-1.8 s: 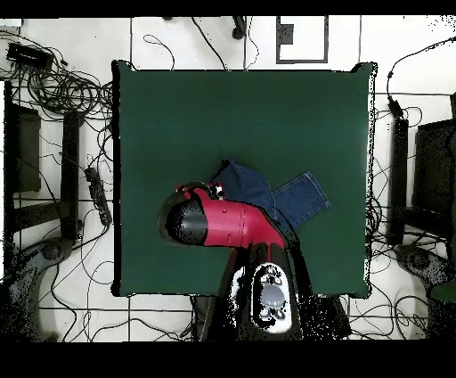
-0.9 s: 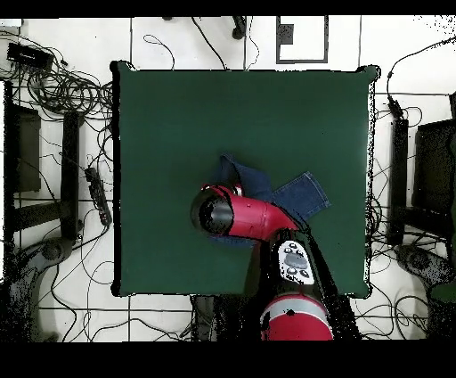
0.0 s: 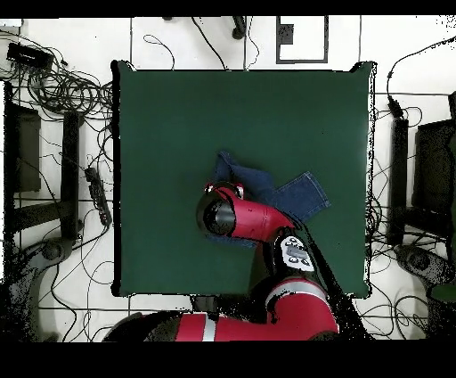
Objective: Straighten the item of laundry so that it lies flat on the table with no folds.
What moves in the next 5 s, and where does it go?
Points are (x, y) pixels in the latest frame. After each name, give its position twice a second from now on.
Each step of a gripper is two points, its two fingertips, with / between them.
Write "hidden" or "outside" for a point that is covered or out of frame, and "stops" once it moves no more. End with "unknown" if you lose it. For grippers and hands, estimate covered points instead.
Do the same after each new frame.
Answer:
blue denim jeans: (257, 201) (257, 201) (257, 201) (255, 199) (254, 196) (250, 190) (246, 185) stops
gripper: (230, 184)/(230, 184) (229, 184)/(229, 184) (227, 182)/(227, 182) (213, 173)/(213, 173) (210, 162)/(210, 162) (204, 147)/(204, 147) (195, 132)/(195, 132) (194, 131)/(197, 131) (186, 131)/(200, 133) (185, 128)/(200, 130) (185, 127)/(199, 129)

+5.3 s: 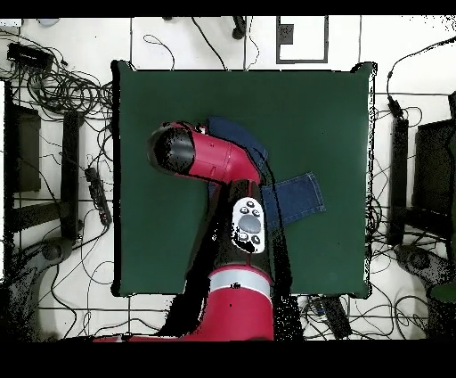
gripper: (185, 126)/(200, 128) (197, 119)/(213, 122) (199, 117)/(214, 121) (200, 121)/(215, 124) (207, 122)/(222, 126) (230, 136)/(245, 139) (245, 150)/(260, 153) (251, 153)/(265, 156) (244, 159)/(257, 162) (247, 159)/(254, 161) (252, 158)/(252, 158)

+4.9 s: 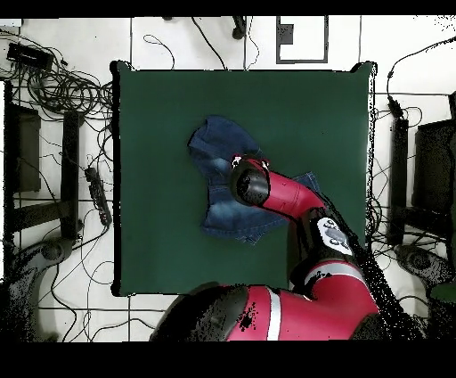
blue denim jeans: (245, 183) (245, 183) (243, 183) (240, 183) (238, 184) (233, 180) (228, 176) (224, 173) (222, 170) stops
gripper: (252, 158)/(252, 158) (252, 158)/(252, 158) (244, 155)/(244, 155) (209, 149)/(209, 149) (192, 143)/(192, 143) (170, 128)/(170, 128) (140, 120)/(140, 120) (130, 103)/(130, 103) (126, 79)/(139, 83) (118, 64)/(135, 68) (121, 58)/(138, 63)

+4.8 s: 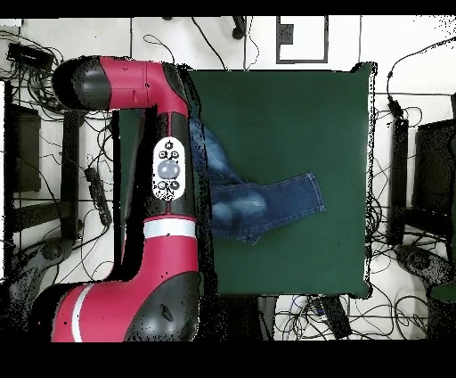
gripper: (118, 61)/(134, 65) (133, 51)/(149, 58) (149, 47)/(166, 55) (164, 54)/(180, 62) (186, 77)/(201, 85) (211, 96)/(226, 104) (225, 115)/(239, 122) (233, 130)/(247, 137) (242, 141)/(255, 147) (249, 147)/(262, 153) (259, 146)/(272, 153)

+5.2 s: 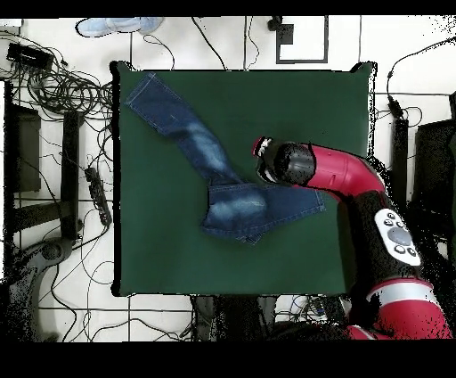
gripper: (267, 146)/(279, 153) (287, 146)/(299, 153) (294, 148)/(306, 155) (289, 159)/(301, 165) (288, 174)/(301, 180) (295, 179)/(307, 185) (289, 182)/(300, 187) (289, 182)/(300, 187) (298, 182)/(298, 182) (296, 183)/(296, 183) (270, 179)/(270, 179)

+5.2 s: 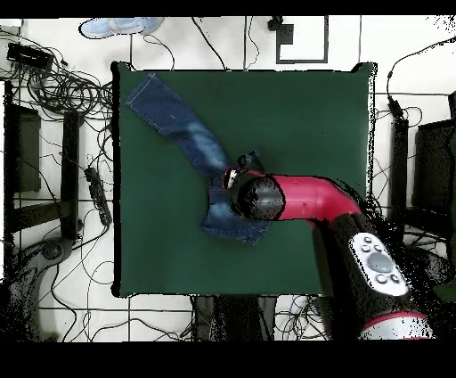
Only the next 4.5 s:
blue denim jeans: (209, 166) (202, 168) (198, 172) (196, 176) (193, 177) (190, 177) (188, 178) (185, 179) stops
gripper: (249, 176)/(249, 176) (199, 181)/(199, 181) (177, 196)/(177, 196) (160, 211)/(160, 211) (144, 218)/(144, 218) (126, 224)/(126, 224) (116, 229)/(116, 229) (109, 222)/(120, 233) (124, 201)/(135, 212) (177, 154)/(187, 167)

